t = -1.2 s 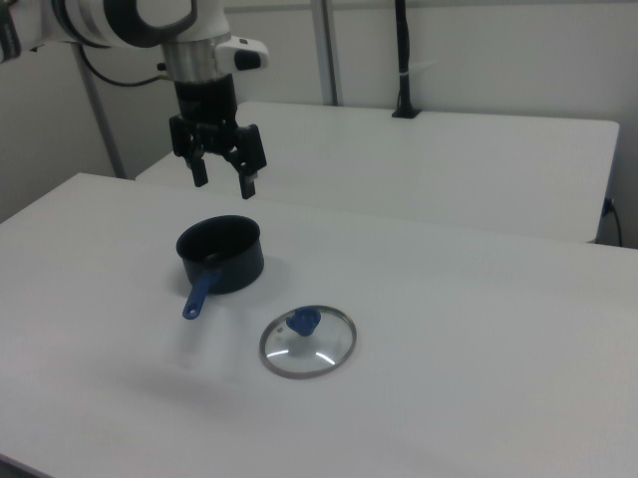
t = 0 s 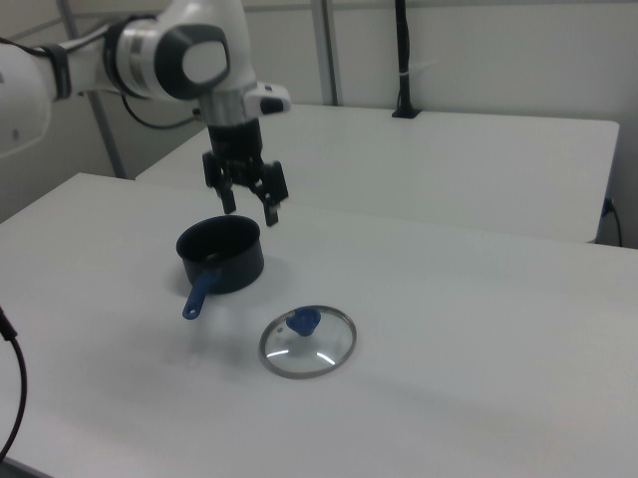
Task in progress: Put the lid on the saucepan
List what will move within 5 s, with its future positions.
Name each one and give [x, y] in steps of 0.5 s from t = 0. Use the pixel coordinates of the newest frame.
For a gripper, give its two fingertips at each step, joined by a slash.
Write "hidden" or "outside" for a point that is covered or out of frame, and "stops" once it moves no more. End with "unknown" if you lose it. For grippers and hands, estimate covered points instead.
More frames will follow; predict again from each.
glass lid with blue knob: [308, 340] [308, 340] [308, 340] [309, 336] [311, 328] [312, 320] [280, 290] [249, 260] [219, 232] stops
gripper: [273, 225]/[234, 214] [293, 276]/[256, 266] [306, 318]/[269, 308] [325, 328]/[288, 319] [319, 333]/[293, 326] [321, 313]/[295, 306] [308, 260]/[282, 254] [235, 235]/[212, 233] [224, 225]/[202, 223] stops

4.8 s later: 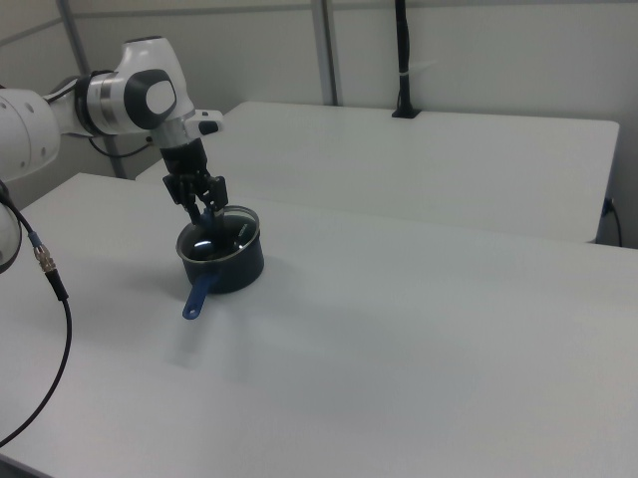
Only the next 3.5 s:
gripper: [220, 226]/[200, 223] [216, 227]/[197, 223] [214, 227]/[195, 223] [216, 226]/[198, 221] [221, 225]/[203, 219] [223, 228]/[201, 222] [219, 219]/[189, 212] [201, 195]/[167, 187]

